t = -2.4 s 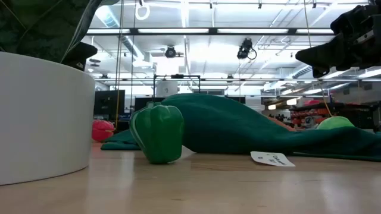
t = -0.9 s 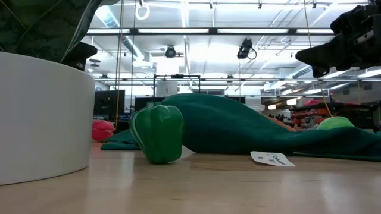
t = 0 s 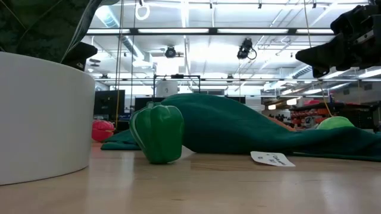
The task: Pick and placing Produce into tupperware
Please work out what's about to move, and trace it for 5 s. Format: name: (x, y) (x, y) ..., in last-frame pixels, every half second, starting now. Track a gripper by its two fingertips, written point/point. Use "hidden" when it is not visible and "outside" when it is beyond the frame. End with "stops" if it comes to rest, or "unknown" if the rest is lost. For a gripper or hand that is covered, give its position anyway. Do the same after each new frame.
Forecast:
robot's left gripper: (98, 55)/(96, 53) (98, 55)/(96, 54) (98, 55)/(96, 53) (98, 55)/(96, 53) (98, 55)/(96, 54) (98, 55)/(96, 53) (102, 58)/(102, 57) (103, 58)/(103, 57) (104, 58)/(104, 57) (107, 62)/(107, 60) (108, 64)/(108, 61)
robot's right gripper: (296, 57)/(296, 57) (296, 57)/(296, 57) (296, 57)/(296, 57) (296, 57)/(296, 57) (296, 57)/(296, 57) (295, 57)/(295, 57) (295, 53)/(295, 53) (296, 53)/(296, 53) (293, 52)/(293, 52) (289, 59)/(289, 59) (291, 47)/(291, 47)

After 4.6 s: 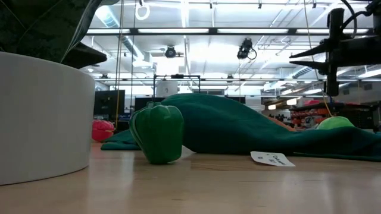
robot's left gripper: (107, 62)/(107, 60) (108, 65)/(108, 62) (108, 64)/(108, 62) (108, 65)/(108, 62) (108, 65)/(108, 62) (108, 66)/(108, 63) (108, 67)/(108, 65) (108, 67)/(108, 65) (107, 70)/(107, 67) (107, 73)/(107, 70) (107, 73)/(107, 70)
robot's right gripper: (289, 60)/(289, 61) (292, 43)/(292, 43) (283, 18)/(283, 18) (265, 27)/(269, 29) (276, 65)/(284, 64) (291, 92)/(302, 87) (263, 100)/(275, 102) (244, 94)/(256, 95) (265, 109)/(277, 106) (273, 113)/(286, 110) (303, 127)/(312, 121)

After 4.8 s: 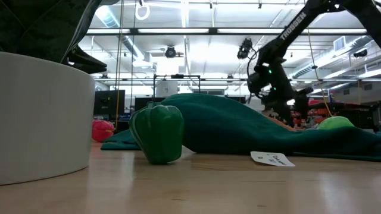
purple toy eggplant: hidden hidden hidden hidden hidden hidden hidden hidden hidden (284, 120) (262, 101)
robot's right gripper: (294, 125)/(305, 120) (300, 129)/(310, 122) (299, 131)/(311, 124) (301, 134)/(313, 128) (302, 134)/(313, 128) (304, 135)/(313, 129) (305, 134)/(312, 130) (303, 134)/(308, 132) (292, 132)/(297, 129) (277, 118)/(281, 117) (255, 98)/(260, 100)

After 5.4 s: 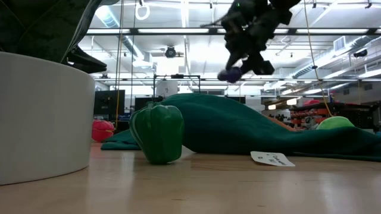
purple toy eggplant: (230, 75) (213, 59) (208, 80) hidden hidden hidden hidden hidden hidden hidden hidden
robot's left gripper: (107, 72)/(107, 70) (106, 72)/(107, 69) (106, 72)/(107, 69) (106, 72)/(107, 69) (106, 72)/(107, 69) (106, 72)/(107, 69) (106, 72)/(107, 69) (106, 72)/(107, 69) (106, 72)/(107, 69) (106, 54)/(107, 50) (104, 71)/(108, 68)
robot's right gripper: (226, 68)/(231, 74) (209, 49)/(213, 58) (209, 76)/(210, 81) (217, 105)/(217, 106) (216, 112)/(215, 112) (214, 122)/(213, 122) (226, 133)/(224, 132) (227, 127)/(225, 127) (229, 77)/(228, 82) (227, 51)/(230, 59) (231, 51)/(232, 59)

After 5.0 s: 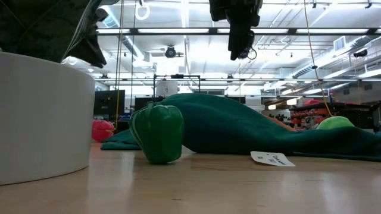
robot's left gripper: (104, 70)/(107, 67) (103, 87)/(116, 82) (95, 99)/(114, 98) (93, 113)/(112, 115) (91, 125)/(110, 129) (91, 130)/(111, 132) (87, 140)/(108, 141) (93, 140)/(114, 141) (95, 140)/(113, 141) (96, 140)/(111, 141) (97, 140)/(110, 140)
robot's right gripper: (231, 52)/(232, 59) (237, 53)/(234, 60) (234, 51)/(230, 59) (231, 51)/(228, 59) (230, 50)/(229, 58) (230, 49)/(228, 58) (229, 49)/(228, 58) (227, 48)/(226, 57) stops

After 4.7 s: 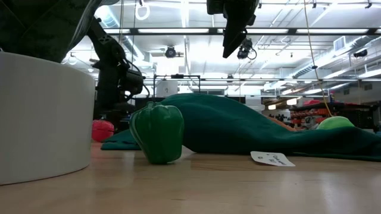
lime-green toy fruit: hidden (102, 122) (120, 96) (160, 69) (183, 68) (206, 66) (213, 76) (197, 97) (195, 98) hidden hidden
robot's left gripper: (96, 140)/(111, 141) (98, 135)/(111, 135) (122, 106)/(134, 103) (166, 80)/(177, 70) (209, 65)/(218, 50) (221, 77)/(230, 63) (224, 86)/(232, 76) (199, 110)/(208, 106) (203, 113)/(212, 109) (201, 127)/(211, 125) (199, 127)/(209, 126)
robot's right gripper: (225, 47)/(225, 56) (226, 48)/(225, 57) (246, 48)/(243, 57) (275, 8)/(271, 22) outside/(283, 6) outside/(288, 5) outside/(290, 4) outside/(287, 3) stops

